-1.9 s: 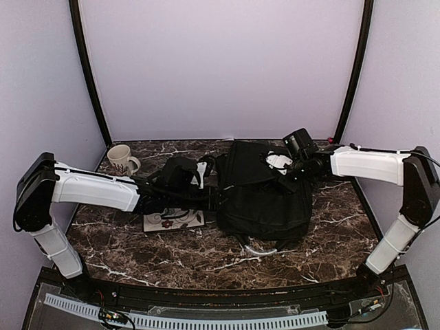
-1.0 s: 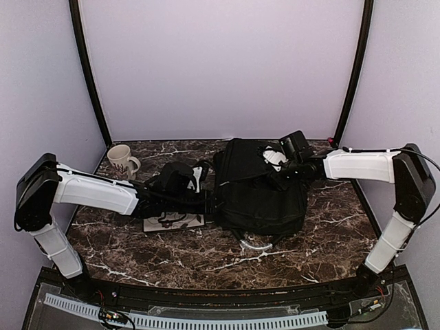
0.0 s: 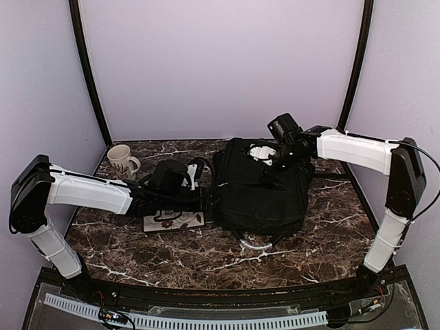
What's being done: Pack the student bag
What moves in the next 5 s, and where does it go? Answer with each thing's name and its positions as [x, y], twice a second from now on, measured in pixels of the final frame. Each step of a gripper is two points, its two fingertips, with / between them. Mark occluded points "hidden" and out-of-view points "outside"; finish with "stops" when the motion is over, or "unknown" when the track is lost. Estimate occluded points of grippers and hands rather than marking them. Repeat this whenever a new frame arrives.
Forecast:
black backpack: [260, 190] [260, 190] [260, 190] [260, 190] [261, 189] [262, 189] [264, 194] [266, 199] stops
robot's left gripper: [209, 200]/[221, 199] [208, 199]/[220, 198] [205, 199]/[217, 197] [199, 187]/[208, 182] [213, 180]/[220, 174] [225, 178]/[228, 176] [231, 190]/[231, 189] stops
robot's right gripper: [261, 181]/[267, 165] [262, 178]/[268, 163] [259, 177]/[265, 163] [251, 185]/[255, 175] [252, 190]/[256, 181] [253, 190]/[256, 182] [247, 190]/[249, 180] [231, 210]/[233, 197] [230, 210]/[232, 199] [230, 200]/[231, 196] [233, 196]/[233, 196]

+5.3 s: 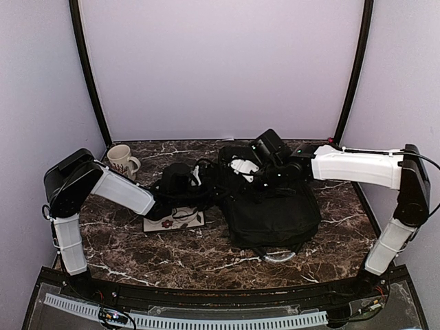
robot's left gripper: [229, 193]/[230, 192] [229, 193]/[229, 193] [229, 193]/[229, 193] [229, 194]/[229, 193] [229, 193]/[229, 192] [228, 193]/[229, 192] [227, 194]/[227, 193] [225, 193]/[225, 193] [225, 193]/[225, 193] [225, 194]/[225, 193] [213, 184]/[219, 180]
robot's right gripper: [241, 191]/[241, 190] [241, 188]/[247, 181] [227, 204]/[233, 192] [231, 199]/[234, 195] [235, 196]/[235, 195] [256, 189]/[257, 189] [276, 189]/[277, 189] [296, 191]/[297, 191] [306, 190]/[306, 190] [308, 191]/[308, 190] [315, 173]/[319, 172]

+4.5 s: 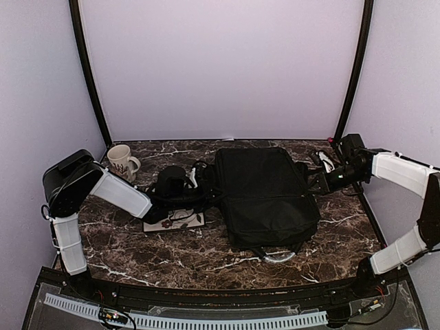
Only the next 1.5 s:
robot's left gripper: [225, 194]/[225, 193] [214, 187]/[220, 183] [188, 156]/[197, 156] [159, 146]/[173, 151]
robot's right gripper: [308, 190]/[308, 190] [314, 175]/[318, 174] [321, 157]/[331, 153] [336, 130]/[361, 129]

